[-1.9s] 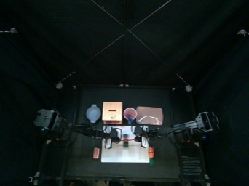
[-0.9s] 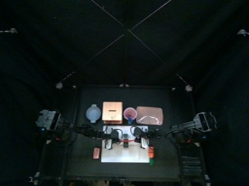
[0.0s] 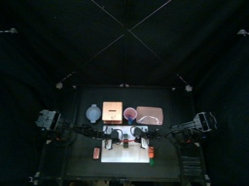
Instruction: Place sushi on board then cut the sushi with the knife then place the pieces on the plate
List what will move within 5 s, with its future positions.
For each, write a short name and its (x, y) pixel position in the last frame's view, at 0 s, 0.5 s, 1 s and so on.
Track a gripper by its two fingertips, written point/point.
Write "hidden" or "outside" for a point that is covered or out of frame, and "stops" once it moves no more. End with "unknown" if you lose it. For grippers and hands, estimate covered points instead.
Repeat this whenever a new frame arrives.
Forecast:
robot's left gripper: (120, 142)/(119, 145) (120, 142)/(119, 145) (120, 142)/(120, 145) (120, 142)/(120, 145) (120, 142)/(119, 145) (120, 142)/(120, 145) (120, 142)/(119, 145) (119, 143)/(119, 146) (119, 145)/(119, 147) (119, 144)/(119, 146) (119, 147)/(118, 150)
robot's right gripper: (135, 140)/(135, 139) (135, 140)/(135, 139) (135, 140)/(135, 138) (135, 140)/(135, 138) (135, 140)/(135, 138) (135, 140)/(135, 139) (135, 142)/(135, 140) (135, 143)/(135, 142) (134, 145)/(135, 143) (135, 143)/(135, 141) (135, 146)/(135, 145)

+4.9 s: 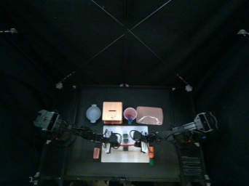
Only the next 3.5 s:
red toy knife: (128, 145) (128, 147) (128, 147) (128, 147) (127, 148) (127, 150) (128, 148) (129, 144)
robot's left gripper: (119, 147)/(118, 149) (119, 148)/(118, 150) (119, 148)/(118, 150) (119, 148)/(118, 151) (118, 149)/(118, 152) (117, 151)/(117, 154) (119, 146)/(117, 151) (118, 138)/(116, 147)
robot's right gripper: (135, 145)/(135, 144) (135, 147)/(135, 145) (135, 147)/(135, 145) (135, 148)/(135, 146) (134, 151)/(134, 149) (134, 152)/(134, 151) (135, 147)/(135, 145) (140, 144)/(140, 143)

